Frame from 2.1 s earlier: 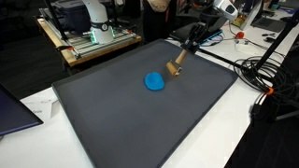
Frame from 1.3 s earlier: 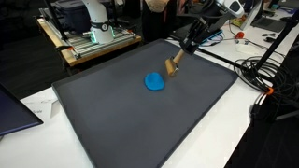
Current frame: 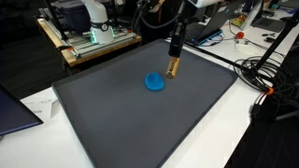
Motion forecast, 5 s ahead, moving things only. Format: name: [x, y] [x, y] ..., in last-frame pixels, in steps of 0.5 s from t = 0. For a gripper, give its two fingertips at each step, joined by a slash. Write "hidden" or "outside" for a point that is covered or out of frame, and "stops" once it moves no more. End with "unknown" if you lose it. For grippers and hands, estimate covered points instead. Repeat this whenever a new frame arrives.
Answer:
wooden hand roller: [173, 67] [163, 69] [159, 71] [152, 75] [147, 78] [146, 74] [145, 77] [143, 78] [141, 77] [141, 80] [146, 83]
gripper: [175, 49]/[178, 41] [160, 57]/[165, 48] [150, 62]/[156, 53] [137, 67]/[145, 59] [132, 65]/[141, 59] [132, 59]/[142, 55] [132, 61]/[143, 58] [134, 60]/[144, 60] [134, 58]/[144, 61] [131, 65]/[140, 69] [136, 69]/[146, 73]

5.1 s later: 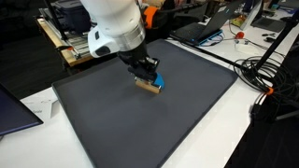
wooden hand roller: [148, 84] [147, 87] [147, 90] [146, 90] [146, 90] [146, 89] [151, 80] [152, 69] [151, 57] [150, 49] [144, 52]
gripper: [138, 72]/[148, 76] [140, 80]/[150, 84] [136, 83]/[146, 87] [135, 85]/[146, 88] [130, 79]/[144, 82] [136, 66]/[152, 67] [142, 54]/[159, 53] [145, 41]/[160, 39] [142, 29]/[155, 27] [140, 23]/[151, 20] [133, 31]/[142, 28]

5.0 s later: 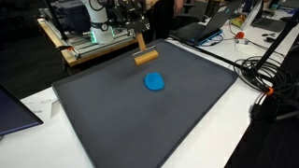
wooden hand roller: [144, 52] [148, 52] [151, 54] [155, 60] [158, 65] [157, 70] [158, 71] [157, 72] [159, 75] stops
gripper: [133, 31]/[142, 28] [138, 33]/[146, 29] [138, 34]/[146, 30] [146, 38]/[153, 35] [150, 46]/[157, 43] [153, 51]/[159, 47] [154, 53]/[160, 50] [153, 54]/[159, 51] [155, 58]/[160, 54] stops

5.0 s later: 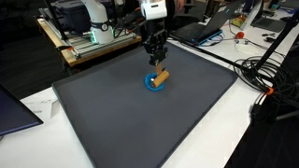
wooden hand roller: [160, 76] [161, 77] [162, 78] [163, 78] [164, 79] [169, 80] [174, 81] [175, 79] [171, 69] [168, 62] [165, 65]
gripper: [155, 60]/[160, 55] [156, 62]/[161, 57] [156, 63]/[162, 58] [158, 64]/[163, 58] [159, 65]/[164, 59] [163, 66]/[167, 60] [168, 68]/[172, 62] [170, 66]/[176, 59] [163, 55]/[171, 48] [160, 40]/[170, 34] [155, 43]/[168, 39]

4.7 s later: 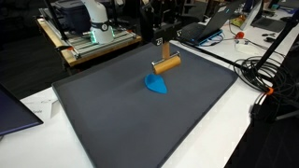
wooden hand roller: [166, 60] [167, 66] [168, 68] [160, 72] [152, 75] [150, 84] [148, 90] [147, 92] [146, 90] [150, 82] [156, 71]
gripper: [159, 38]/[170, 33] [159, 44]/[172, 39] [160, 42]/[173, 36] [149, 51]/[162, 50] [147, 54]/[159, 57] [142, 68]/[154, 72] [140, 78]/[150, 83] [138, 82]/[147, 87] [140, 79]/[151, 84] [142, 63]/[154, 68] [153, 46]/[165, 51]

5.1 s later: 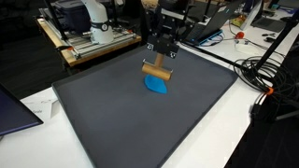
wooden hand roller: [157, 69] [159, 65] [159, 59] [162, 55] [165, 52] [168, 54] [172, 57] [169, 59] [167, 59] [168, 60] [170, 61]
gripper: [156, 45]/[169, 49] [161, 40]/[172, 44] [164, 31]/[174, 35] [169, 26]/[179, 29] [170, 26]/[180, 29] [175, 29]/[184, 31] [179, 34]/[188, 37] [178, 39]/[186, 42] [177, 40]/[185, 44] [179, 42]/[186, 45] [181, 40]/[188, 44]

